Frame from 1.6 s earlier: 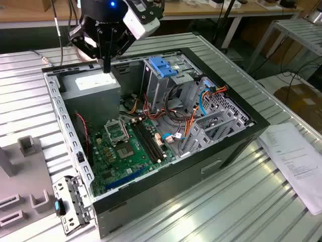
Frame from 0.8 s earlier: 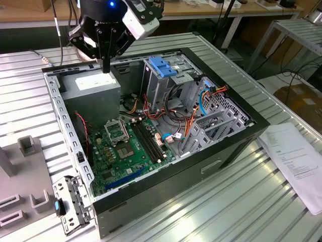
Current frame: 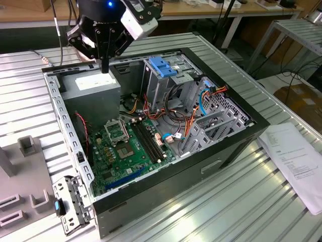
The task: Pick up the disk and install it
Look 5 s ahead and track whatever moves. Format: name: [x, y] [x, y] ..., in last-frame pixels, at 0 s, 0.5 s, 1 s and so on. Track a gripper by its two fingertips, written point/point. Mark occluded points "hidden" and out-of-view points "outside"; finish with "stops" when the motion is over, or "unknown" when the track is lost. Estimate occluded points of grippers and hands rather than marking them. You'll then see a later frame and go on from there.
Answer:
gripper: [107, 73]/[107, 73] [106, 73]/[106, 73] [105, 73]/[105, 73] [103, 74]/[103, 74] [97, 74]/[97, 74] [93, 75]/[92, 75] [90, 76]/[89, 76] [86, 76]/[86, 76] [81, 77]/[80, 77] [76, 78]/[75, 78] [72, 78]/[71, 78]

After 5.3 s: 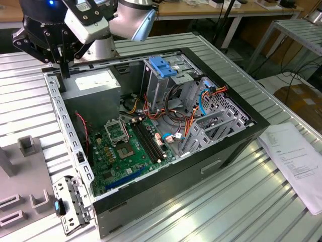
gripper: [69, 78]/[69, 79] [65, 79]/[65, 79] [60, 80]/[60, 80] [55, 80]/[55, 80] [52, 81]/[52, 81] [46, 82]/[45, 82] [41, 82]/[41, 82] [35, 83]/[34, 83] [29, 83]/[29, 83] [22, 84]/[21, 84] [8, 86]/[8, 86]

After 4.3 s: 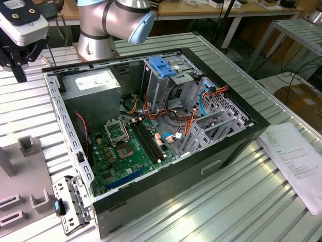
gripper: [25, 83]/[25, 84] [14, 85]/[13, 85] outside outside outside outside outside outside outside outside outside

